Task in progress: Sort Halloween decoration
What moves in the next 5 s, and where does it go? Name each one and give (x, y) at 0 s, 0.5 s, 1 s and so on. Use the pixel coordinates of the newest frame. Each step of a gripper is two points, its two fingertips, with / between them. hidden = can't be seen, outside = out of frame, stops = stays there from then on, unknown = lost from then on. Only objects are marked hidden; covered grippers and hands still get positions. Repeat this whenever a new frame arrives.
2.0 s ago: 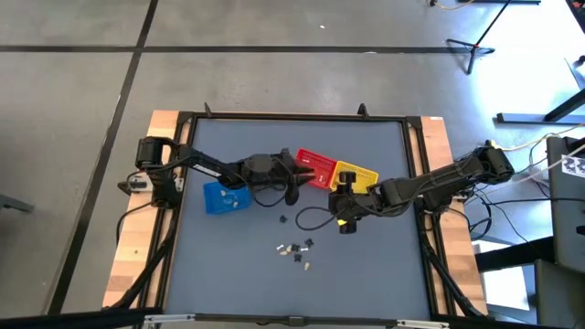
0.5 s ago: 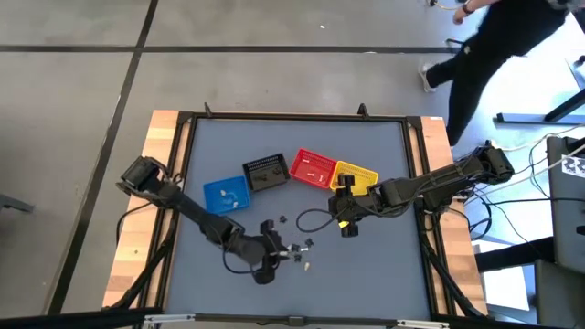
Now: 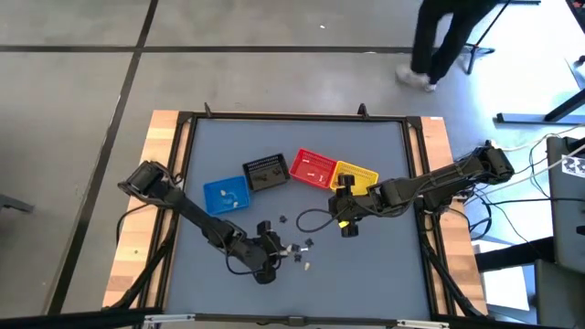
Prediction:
small beige skull: (283, 253) (285, 254) (286, 253) (284, 252) (273, 234) hidden hidden hidden hidden hidden (223, 196)
robot's left gripper: (286, 251)/(287, 257) (285, 253)/(285, 259) (285, 255)/(285, 258) (286, 255)/(286, 257) (266, 228)/(267, 230) (234, 202)/(235, 204) (230, 196)/(230, 198) (230, 192)/(232, 197) (244, 196)/(246, 201) (264, 196)/(268, 205) (293, 218)/(294, 229)

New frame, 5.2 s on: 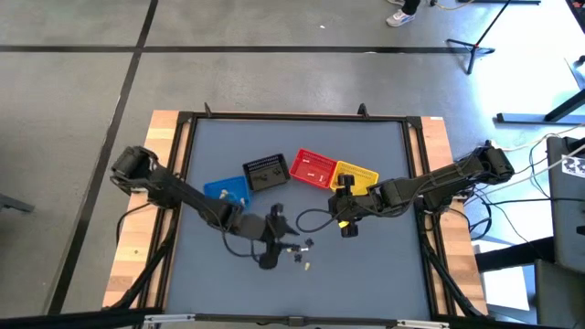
small black spider: (298, 258) (298, 258) (298, 258) (298, 258) (298, 258) (298, 257) (298, 255) (299, 252) (300, 248) (301, 242) hidden
robot's left gripper: (299, 236)/(298, 247) (300, 255)/(298, 264) (301, 258)/(298, 267) (300, 258)/(297, 267) (299, 255)/(296, 264) (302, 256)/(299, 264) (301, 255)/(300, 259) (302, 255)/(302, 255) (304, 249)/(304, 249) (305, 244)/(305, 244) (297, 219)/(297, 219)

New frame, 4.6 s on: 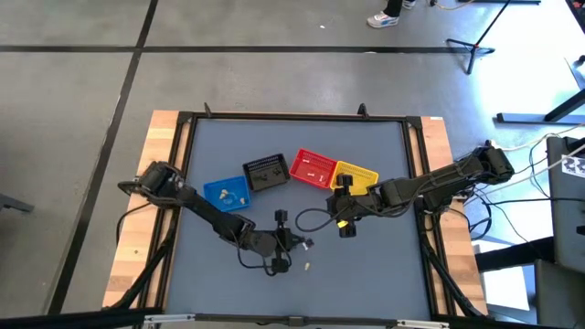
small black spider: (302, 240) hidden hidden hidden hidden hidden hidden hidden (269, 174) stops
robot's left gripper: (305, 241)/(305, 241) (295, 212)/(295, 212) (275, 177)/(275, 177) (265, 178)/(265, 178) (268, 177)/(268, 177) (269, 176)/(270, 177) (268, 171)/(271, 176) (282, 181)/(283, 187) (279, 203)/(279, 209) stops
robot's right gripper: (327, 211)/(326, 200) (327, 208)/(326, 197) (326, 204)/(326, 194) (326, 204)/(326, 194) (326, 204)/(326, 194) (325, 205)/(325, 194) (321, 230)/(318, 220) (321, 251)/(315, 241) (312, 257)/(307, 247) (313, 269)/(306, 261) (311, 270)/(304, 261)

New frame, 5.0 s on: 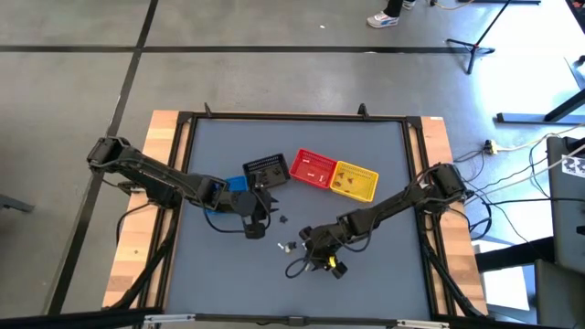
small beige skull: (307, 266) (307, 266) (307, 267) (306, 268) (291, 260) (261, 223) (246, 187) (241, 194) (240, 195) (239, 196) hidden
robot's left gripper: (279, 203)/(279, 210) (279, 203)/(279, 209) (279, 203)/(279, 209) (278, 204)/(278, 210) (263, 216)/(263, 224) (248, 236)/(247, 244) (250, 232)/(248, 240) stops
robot's right gripper: (311, 270)/(304, 261) (310, 270)/(303, 262) (309, 269)/(305, 264) (308, 268)/(306, 266) (293, 265)/(290, 262) (264, 225)/(262, 221) (247, 190)/(246, 186) (243, 195)/(243, 191) (240, 197)/(240, 193) (242, 196)/(241, 193) (242, 200)/(242, 189)

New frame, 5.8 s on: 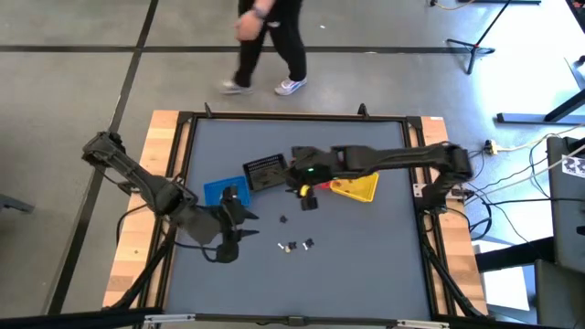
robot's left gripper: (258, 220)/(258, 232) (279, 230)/(279, 243) (287, 246)/(285, 257) (285, 248)/(284, 257) (283, 241)/(282, 250) (281, 244)/(280, 251) (281, 247)/(281, 248) (281, 247)/(281, 247) (280, 248)/(280, 248) (280, 248)/(280, 248) (282, 242)/(282, 242)
robot's right gripper: (284, 192)/(282, 179) (323, 206)/(320, 192) (339, 216)/(338, 203) (332, 221)/(331, 209) (332, 227)/(330, 215) stops

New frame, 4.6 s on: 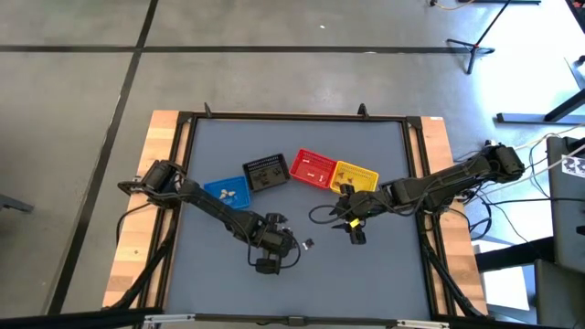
robot's left gripper: (280, 248)/(280, 248) (284, 237)/(284, 237) (293, 211)/(293, 211) (288, 224)/(288, 226) (285, 225)/(285, 230) (281, 225)/(281, 231) (280, 226)/(280, 230) (280, 228)/(280, 228) (290, 226)/(290, 226) (305, 203)/(305, 203) (308, 168)/(308, 168)

